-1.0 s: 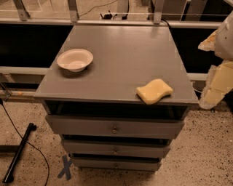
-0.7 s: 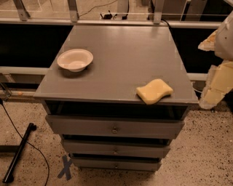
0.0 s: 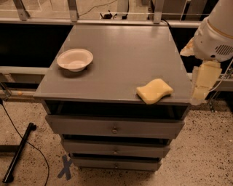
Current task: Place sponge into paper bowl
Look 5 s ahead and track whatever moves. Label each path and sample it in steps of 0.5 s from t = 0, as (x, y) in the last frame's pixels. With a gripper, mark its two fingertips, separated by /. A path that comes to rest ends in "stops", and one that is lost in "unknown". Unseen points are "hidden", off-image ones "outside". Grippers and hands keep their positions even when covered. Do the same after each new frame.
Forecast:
yellow sponge: (154, 91) (154, 91) (154, 91) (154, 92) (154, 93) (150, 88) (139, 72) (123, 52) (106, 42) (91, 43) (81, 46)
robot gripper: (181, 54)/(195, 104) (167, 60)/(185, 104) (158, 66)/(176, 107) (151, 72)/(167, 108) (148, 82)/(157, 105) (145, 77)/(153, 98) (134, 63)/(142, 82) (119, 43)/(127, 63) (102, 33)/(109, 53) (88, 35)/(94, 54) (79, 38)/(85, 56)

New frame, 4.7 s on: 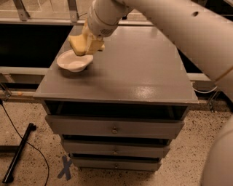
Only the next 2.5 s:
yellow sponge: (86, 44) (79, 47) (75, 48) (73, 47) (74, 52) (75, 58)
robot gripper: (83, 36)/(89, 54) (77, 40)/(83, 57) (73, 40)/(79, 57) (71, 39)/(77, 56) (73, 35)/(80, 60) (75, 32)/(83, 64)

